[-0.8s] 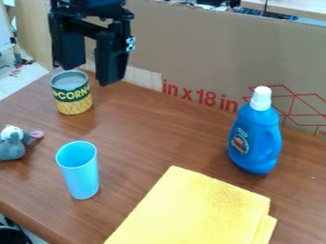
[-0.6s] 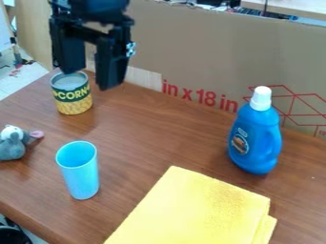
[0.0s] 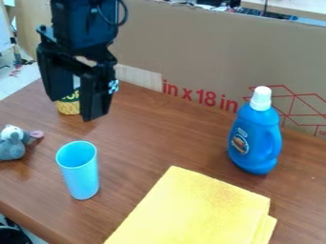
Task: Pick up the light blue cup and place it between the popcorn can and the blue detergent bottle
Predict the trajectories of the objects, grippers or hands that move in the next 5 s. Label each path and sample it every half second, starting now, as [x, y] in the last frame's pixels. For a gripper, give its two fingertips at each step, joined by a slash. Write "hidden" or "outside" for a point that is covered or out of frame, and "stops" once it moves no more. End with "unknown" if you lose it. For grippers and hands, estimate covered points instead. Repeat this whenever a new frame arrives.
light blue cup: [78, 170] [78, 170] [78, 170] [78, 170] [75, 171] [101, 129] [124, 88] [130, 98] [145, 113] [146, 119] [141, 119]
black robot gripper: [63, 97]/[94, 118] [63, 122]/[92, 142] [71, 147]/[97, 165] [74, 163]/[99, 182] [76, 170]/[88, 179] [105, 128]/[110, 132] [128, 85]/[133, 89] [133, 96]/[138, 100] [149, 111]/[153, 114] [148, 108]/[156, 113] [121, 89]/[140, 100]

